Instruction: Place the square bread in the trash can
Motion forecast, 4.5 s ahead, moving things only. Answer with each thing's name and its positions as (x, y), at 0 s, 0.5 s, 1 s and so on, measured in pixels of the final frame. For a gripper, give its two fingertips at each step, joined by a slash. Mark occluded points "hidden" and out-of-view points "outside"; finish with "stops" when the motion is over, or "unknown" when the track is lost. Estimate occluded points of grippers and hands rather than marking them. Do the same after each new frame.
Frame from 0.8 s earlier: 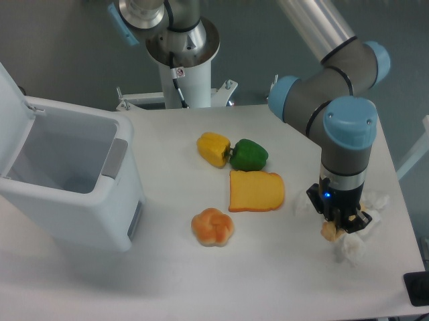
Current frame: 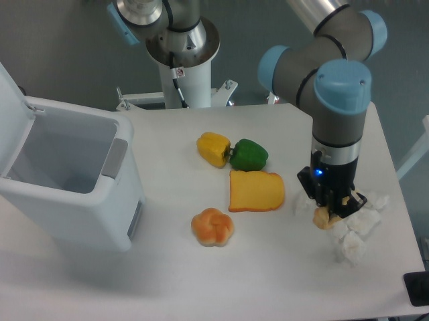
pale golden bread piece: (332, 211) (255, 191) (177, 171) (106, 147) (66, 145) (64, 154) (70, 168) (82, 183) (95, 193) (98, 195)
gripper: (335, 223)/(328, 219) (281, 210)/(274, 206) (166, 182)/(158, 177) (97, 147)/(87, 142) (57, 151)/(37, 136) (45, 151)/(10, 120) (78, 174)/(43, 144) (84, 181)/(48, 151) (107, 181)/(75, 155) (149, 171)/(119, 148)

